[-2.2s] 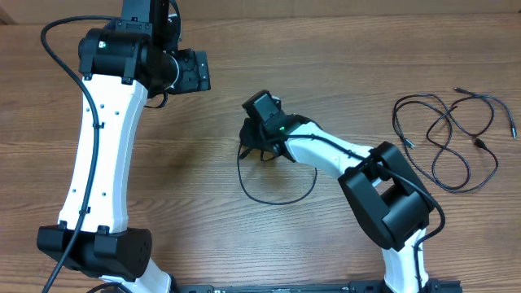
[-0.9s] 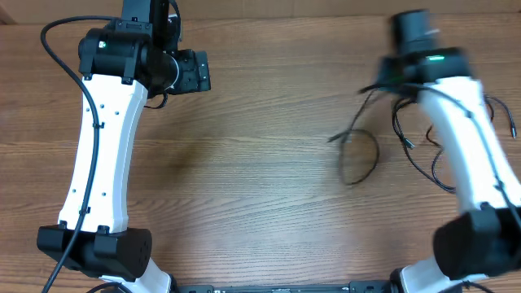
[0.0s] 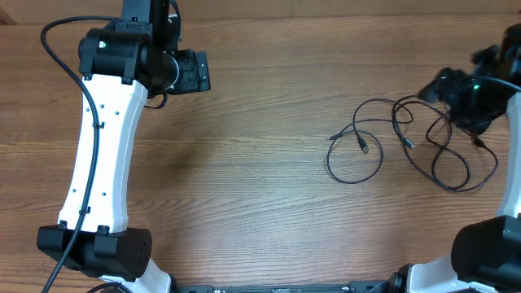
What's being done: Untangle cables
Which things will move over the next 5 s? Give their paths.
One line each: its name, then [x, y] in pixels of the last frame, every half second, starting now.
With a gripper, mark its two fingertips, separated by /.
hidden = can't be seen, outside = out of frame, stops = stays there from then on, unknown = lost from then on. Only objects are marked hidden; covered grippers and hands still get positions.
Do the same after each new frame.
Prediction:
black USB cable: [368, 138] [368, 138] [368, 138] [370, 138] [452, 77] [471, 98] [444, 122] [438, 127] stops
robot's left gripper: [169, 85]/[207, 79] [169, 85]/[207, 79] [169, 86]/[207, 79] [169, 86]/[207, 80] [169, 85]/[207, 79] [169, 85]/[207, 79] [168, 85]/[209, 78] [163, 68]/[208, 63] [142, 126]/[189, 123] [129, 152]/[178, 145] [119, 180]/[169, 172]
robot's right gripper: [419, 97]/[448, 117] [356, 108]/[384, 128] [340, 117]/[347, 124] [356, 118]/[356, 118] outside outside [465, 54]/[502, 73] [407, 49]/[445, 64] [359, 101]/[400, 108] [377, 105]/[423, 111] [388, 135]/[435, 139]

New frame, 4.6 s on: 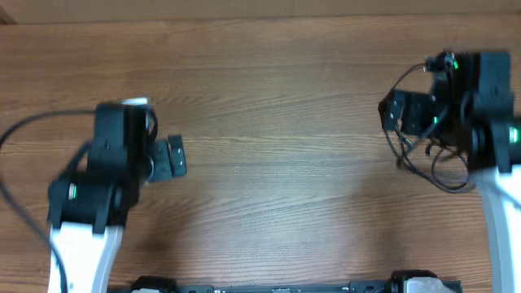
robot's left gripper: [127, 155]/[176, 148] [119, 180]/[169, 172] [120, 180]/[170, 172] [120, 180]/[170, 172] [120, 180]/[170, 172] [120, 180]/[170, 173] [120, 180]/[170, 173] [120, 180]/[170, 173] [120, 181]/[170, 173] [120, 180]/[170, 173] [125, 180]/[172, 172]
robot's right gripper: [382, 108]/[429, 114] [389, 136]/[436, 140] [382, 133]/[428, 138] [384, 134]/[430, 138] [387, 142]/[435, 138] [383, 153]/[430, 145] [373, 161]/[418, 153] [364, 168]/[405, 161] stops

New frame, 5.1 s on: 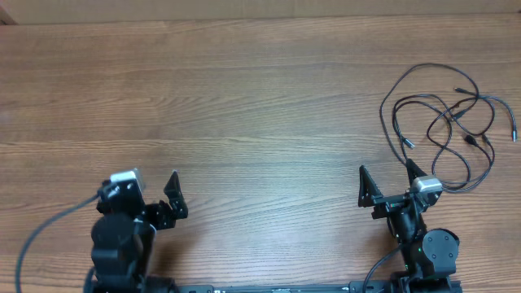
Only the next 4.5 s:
robot's left gripper: [129, 182]/[174, 174] [136, 170]/[179, 166] [137, 165]/[182, 165] [144, 171]/[188, 173] stops

